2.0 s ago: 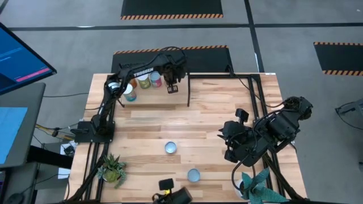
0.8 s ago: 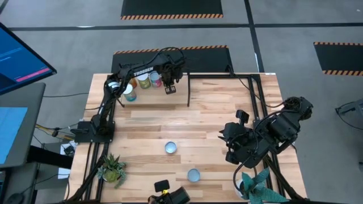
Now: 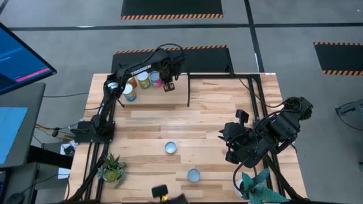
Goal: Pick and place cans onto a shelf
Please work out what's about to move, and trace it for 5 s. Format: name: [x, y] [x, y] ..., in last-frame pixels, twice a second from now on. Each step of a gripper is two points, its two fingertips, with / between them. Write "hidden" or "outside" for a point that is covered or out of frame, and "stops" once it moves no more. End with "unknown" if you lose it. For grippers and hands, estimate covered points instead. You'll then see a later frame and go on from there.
short orange can: [171, 148] [171, 148] [171, 148] [171, 148] hidden hidden hidden [154, 117] stops
robot's left gripper: [167, 81]/[167, 82] [171, 109]/[171, 110] [178, 124]/[178, 126] [174, 145]/[174, 146] [174, 161]/[174, 161] [163, 133]/[163, 133] [171, 147]/[171, 147] [158, 131]/[158, 131] [152, 149]/[152, 149] [145, 149]/[145, 149] [137, 144]/[137, 144]
robot's right gripper: [218, 137]/[220, 132] [216, 130]/[217, 125] [218, 117]/[221, 112] [224, 146]/[225, 141] [235, 159]/[234, 153] [236, 162]/[236, 156] [234, 163]/[234, 157] [234, 163]/[234, 157] [220, 155]/[221, 149] [210, 172]/[209, 169] [200, 194]/[200, 194]

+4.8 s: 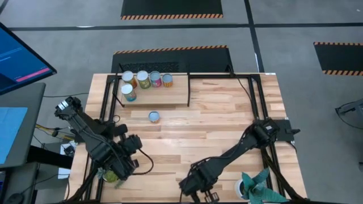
robot's left gripper: [137, 143]/[137, 143] [136, 144]/[136, 144] [136, 143]/[136, 143] [137, 143]/[137, 143] [138, 142]/[138, 142] [139, 140]/[139, 140] [152, 116]/[152, 116] [179, 106]/[179, 106] [186, 105]/[187, 107] [181, 118]/[182, 124] [179, 121]/[179, 127]
robot's right gripper: [206, 188]/[205, 187] [193, 171]/[192, 171] [187, 161]/[187, 160] [192, 149]/[192, 149] [189, 141]/[189, 140] [181, 132]/[181, 132] [208, 125]/[208, 125] [224, 101]/[225, 100] [239, 88]/[241, 87] [233, 95]/[235, 94] [233, 93]/[235, 93]

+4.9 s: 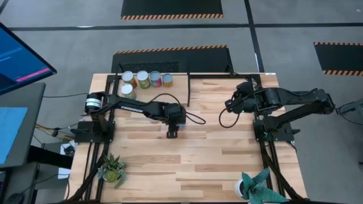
robot's left gripper: [179, 121]/[179, 127] [179, 124]/[179, 124] [174, 117]/[174, 117] [170, 96]/[170, 96] [170, 95]/[170, 95] [170, 97]/[170, 97] [168, 96]/[168, 97] stops

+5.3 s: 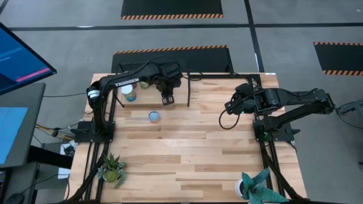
robot's left gripper: [169, 90]/[169, 93] [153, 95]/[154, 98] [159, 93]/[160, 96] [155, 90]/[156, 94] [153, 113]/[153, 117] [153, 118]/[154, 122] [155, 119]/[156, 122] [156, 119]/[157, 123] [157, 120]/[157, 124] [163, 121]/[163, 121] [177, 93]/[177, 93]
robot's right gripper: [233, 95]/[234, 94] [233, 96]/[234, 95] [233, 96]/[234, 95] [232, 96]/[234, 95] [232, 96]/[234, 95] [232, 99]/[233, 98] [231, 99]/[232, 98] [229, 101]/[230, 100] stops

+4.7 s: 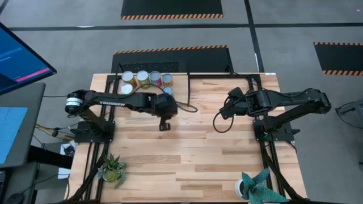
robot's left gripper: [172, 115]/[172, 115] [175, 83]/[175, 83] [181, 84]/[181, 84] [182, 90]/[182, 90] [183, 96]/[183, 96] [183, 96]/[183, 97] [183, 97]/[183, 97] [183, 96]/[183, 97] [182, 89]/[182, 94] [167, 84]/[169, 89] [171, 86]/[173, 92]

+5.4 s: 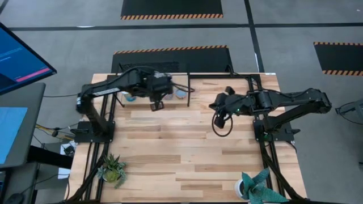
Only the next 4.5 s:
robot's left gripper: [158, 86]/[160, 92] [147, 100]/[149, 105] [149, 108]/[150, 112] [145, 110]/[145, 114] [141, 109]/[141, 113] stops
robot's right gripper: [210, 107]/[210, 105] [203, 111]/[203, 109] [208, 112]/[208, 110] [218, 113]/[218, 112] [224, 114]/[223, 113] [224, 113]/[224, 112] [223, 118]/[223, 117] stops

